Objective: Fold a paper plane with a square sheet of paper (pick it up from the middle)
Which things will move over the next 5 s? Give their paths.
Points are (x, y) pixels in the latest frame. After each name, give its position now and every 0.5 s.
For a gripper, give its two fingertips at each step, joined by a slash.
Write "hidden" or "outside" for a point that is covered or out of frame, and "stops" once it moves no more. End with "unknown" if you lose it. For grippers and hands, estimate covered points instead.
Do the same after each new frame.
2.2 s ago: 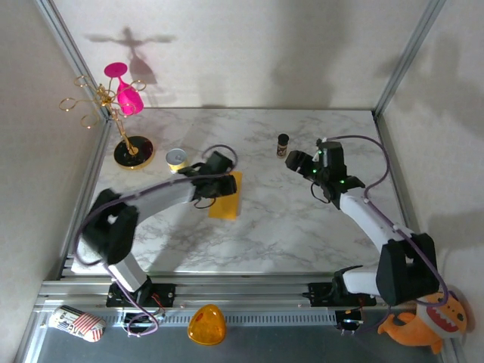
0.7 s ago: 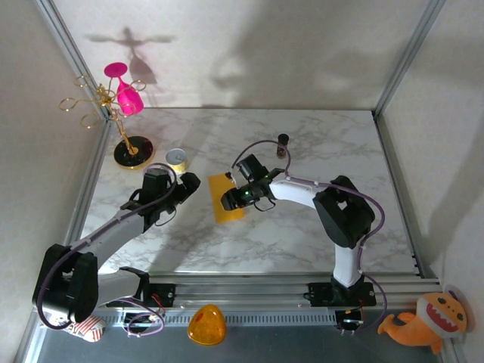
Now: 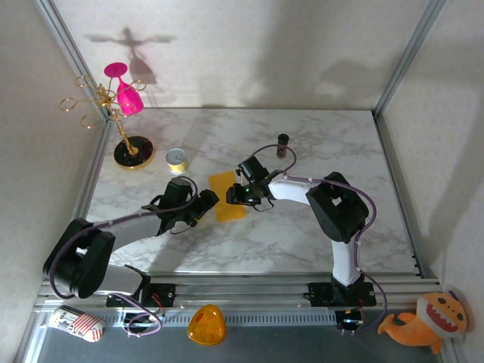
robot's left gripper: (205, 213)/(217, 200) (211, 215)/(216, 209) (214, 215)/(218, 211) (217, 212)/(221, 208) (217, 201)/(219, 197) (218, 204)/(219, 201) stops
robot's right gripper: (229, 201)/(238, 202) (231, 201)/(238, 202) (231, 201)/(238, 202) (231, 201)/(238, 202) (231, 201)/(238, 202) (231, 201)/(237, 202) (228, 197)/(243, 197) (232, 200)/(244, 190) (221, 219)/(229, 203) (222, 218)/(228, 206) (222, 215)/(225, 208)

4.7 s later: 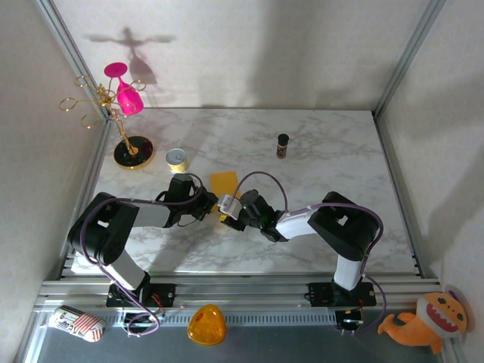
robot's left gripper: (219, 201)/(219, 201) (219, 202)/(220, 202) (213, 206)/(216, 202) (213, 194)/(216, 191) (221, 196)/(222, 195) (223, 195)/(224, 194) stops
robot's right gripper: (222, 216)/(227, 206) (222, 215)/(225, 208) (223, 214)/(224, 213) (223, 225)/(224, 224) (227, 219)/(227, 219) (231, 213)/(231, 213) stops

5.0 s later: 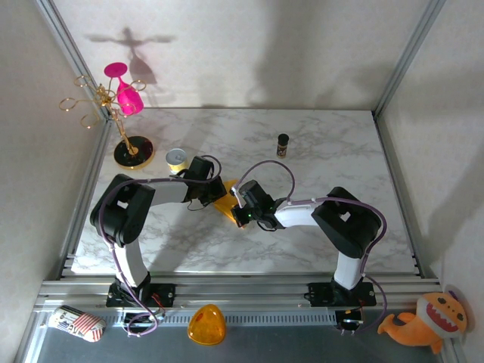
robot's left gripper: (225, 194)/(225, 194) (225, 194)/(225, 194) (225, 194)/(225, 194) (225, 194)/(225, 194) (224, 194)/(226, 193) (217, 199)/(219, 198) (227, 204)/(227, 204) (225, 208)/(225, 208) stops
robot's right gripper: (234, 212)/(235, 211) (234, 210)/(235, 210) (234, 210)/(234, 210) (234, 210)/(235, 210) (234, 212)/(234, 212) (234, 212)/(235, 212) (234, 212)/(234, 211) (233, 211)/(234, 211) (233, 211)/(234, 211) (233, 211)/(234, 211) (237, 200)/(243, 198)

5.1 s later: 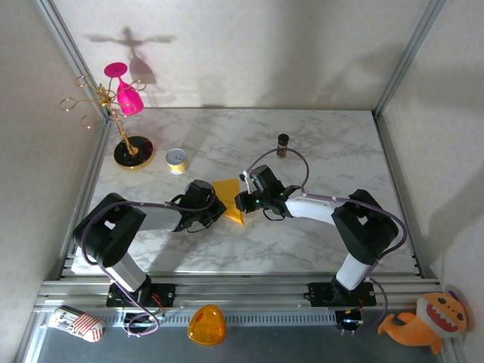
robot's right gripper: (237, 202)/(241, 201) (231, 217)/(232, 217) (234, 219)/(234, 219) (235, 219)/(236, 219) (235, 219)/(236, 219) (235, 219)/(236, 219) (235, 219)/(236, 219) (238, 219)/(239, 219) (240, 221)/(242, 221) (246, 225)/(247, 225) (238, 215)/(239, 214)

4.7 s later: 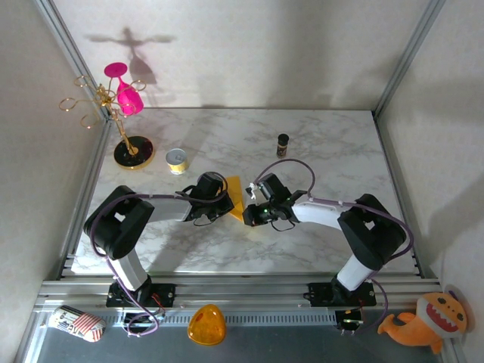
robot's left gripper: (231, 207)/(231, 207) (231, 206)/(231, 206) (234, 202)/(235, 201) (233, 209)/(234, 209) (231, 207)/(232, 207) (212, 195)/(213, 195) (219, 186)/(221, 186) (236, 204)/(237, 204) (237, 202)/(237, 202) (237, 202)/(237, 202) (238, 201)/(241, 199)
robot's right gripper: (244, 221)/(246, 220) (239, 218)/(240, 218) (240, 220)/(241, 219) (239, 220)/(240, 220) (241, 221)/(242, 221) (241, 222)/(242, 221) (240, 221)/(242, 221) (245, 218)/(247, 218) (242, 212)/(244, 212) (250, 219)/(251, 219) (250, 205)/(253, 205)

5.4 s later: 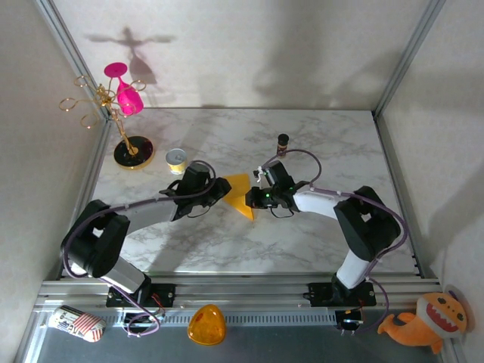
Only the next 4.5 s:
orange sheet of paper: (238, 194) (238, 194) (238, 194) (238, 194) (238, 194) (236, 192) (233, 191) (230, 192) stops
robot's left gripper: (224, 192)/(229, 187) (221, 205)/(227, 198) (226, 202)/(230, 198) (228, 200)/(231, 197) (229, 198)/(231, 196) (230, 197)/(230, 197) (229, 189)/(229, 189) (227, 192)/(227, 192) (226, 194)/(228, 191) (210, 198)/(213, 192)
robot's right gripper: (246, 201)/(247, 202) (246, 202)/(250, 202) (246, 202)/(250, 202) (246, 202)/(250, 202) (246, 201)/(249, 202) (244, 200)/(250, 200) (245, 197)/(256, 192) (239, 207)/(247, 200) stops

